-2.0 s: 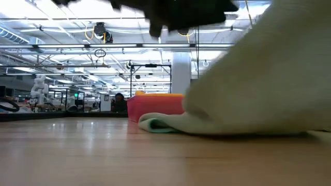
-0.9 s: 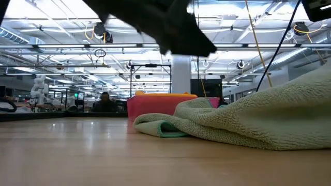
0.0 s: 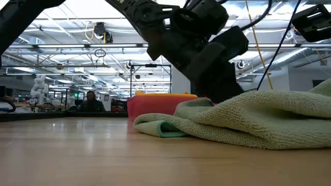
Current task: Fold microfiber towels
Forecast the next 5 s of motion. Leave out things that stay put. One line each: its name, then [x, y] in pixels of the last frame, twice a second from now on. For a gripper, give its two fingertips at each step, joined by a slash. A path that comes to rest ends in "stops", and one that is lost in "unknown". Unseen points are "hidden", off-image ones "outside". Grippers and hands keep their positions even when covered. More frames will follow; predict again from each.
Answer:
pale green microfiber towel: [253, 118] [243, 108] [216, 108] [201, 112] [199, 114] stops
robot's left gripper: [256, 113]/[258, 112] [205, 59]/[205, 59] [106, 43]/[106, 43] [77, 114]/[66, 115] [106, 34]/[99, 20] [164, 78]/[168, 73] [153, 114]/[156, 117] [154, 108]/[159, 107] [153, 106]/[156, 105] [156, 97]/[160, 96] [156, 98]/[160, 97]
robot's right gripper: outside outside [274, 61]/[273, 61] [272, 57]/[272, 57] [275, 67]/[274, 67] [273, 64]/[273, 64] [272, 63]/[272, 63] [272, 63]/[272, 63] [272, 63]/[272, 63] [280, 69]/[280, 69] [285, 69]/[284, 69]

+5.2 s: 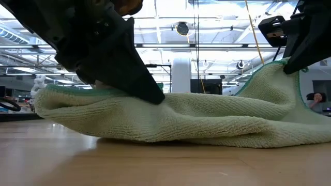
pale green microfiber towel: [199, 115] [199, 115] [199, 115] [199, 115] [199, 116] [199, 116] [197, 113] [178, 83] [158, 49] [147, 48] [156, 72]
robot's left gripper: [160, 97]/[162, 97] [157, 96]/[167, 92] [160, 94]/[166, 92] [162, 92]/[168, 89] [157, 86]/[165, 80] [144, 101]/[151, 99] [154, 105]/[156, 105] outside outside outside outside
robot's right gripper: [285, 69]/[284, 69] [285, 69]/[284, 69] [285, 69]/[284, 69] [285, 70]/[284, 70] [288, 70]/[288, 70] [288, 70]/[288, 70] [288, 70]/[287, 70] [248, 43]/[248, 43] outside outside outside

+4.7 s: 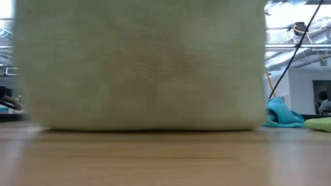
pale green microfiber towel: [142, 52] [165, 85] [165, 108] [160, 117] [155, 124] [155, 127] [155, 132] [155, 136] stops
robot's left gripper: outside outside outside [31, 57]/[30, 56] [36, 68]/[35, 67] [53, 72]/[53, 72] [44, 87]/[44, 86] [43, 91]/[44, 91] [26, 94]/[28, 95] [24, 102]/[30, 100] [30, 115]/[38, 112]
robot's right gripper: outside outside [328, 29]/[326, 30] [227, 70]/[227, 70] [227, 86]/[227, 86] [224, 87]/[223, 87] [219, 88]/[216, 89] [229, 99]/[224, 99] [236, 105]/[231, 105] [235, 103]/[232, 103] [231, 98]/[227, 99]

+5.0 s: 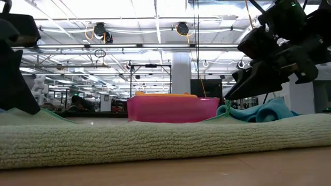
robot's left gripper: [30, 115]/[38, 112] [25, 124]/[25, 123] [28, 109]/[28, 109] [25, 111]/[30, 109] [30, 113]/[35, 110] [45, 67]/[47, 58] [69, 44]/[64, 28] [67, 74]/[59, 62] [6, 124]/outside outside outside
robot's right gripper: [231, 98]/[227, 99] [225, 107]/[224, 107] [218, 99]/[218, 99] [217, 99]/[217, 99] [217, 102]/[217, 102] [219, 84]/[217, 86] [255, 72]/[244, 77] [272, 129]/[261, 130] [276, 114]/[267, 115] [265, 80]/[252, 85] [262, 64]/[250, 74]

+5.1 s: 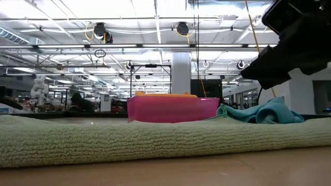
pale green microfiber towel: [155, 138] [155, 138] [155, 138] [152, 136] [147, 131] [142, 126] [140, 124] stops
robot's left gripper: outside outside outside outside outside outside [33, 52]/[28, 51] [37, 54]/[35, 53] [26, 63]/outside [2, 100]/outside [19, 111]/outside
robot's right gripper: [254, 65]/[244, 74] [203, 6]/[200, 19] [155, 32]/[158, 46] [128, 18]/[134, 35] [119, 6]/[127, 24] outside/[60, 19] outside/[60, 24] [26, 46]/[59, 62] [40, 55]/[43, 57] [31, 54]/[33, 55] [31, 57]/[33, 58]

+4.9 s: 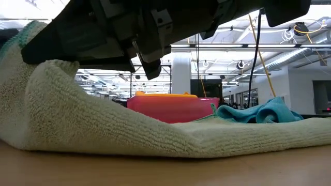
pale green microfiber towel: [140, 122] [140, 122] [143, 103] [125, 74] [106, 51] [105, 60] [115, 85] [120, 104] [119, 114] [119, 121] [119, 125]
robot's left gripper: [22, 102]/outside [12, 119]/outside outside outside outside outside outside [78, 57]/[77, 57] [92, 76]/[92, 76] [103, 77]/[100, 78] [111, 76]/[109, 76]
robot's right gripper: [33, 57]/[35, 58] [33, 58]/[35, 60] [47, 40]/[49, 41] outside outside outside [171, 5]/[170, 8] [171, 45]/[171, 46] [175, 87]/[176, 88] [171, 94]/[175, 97] [172, 66]/[177, 72]

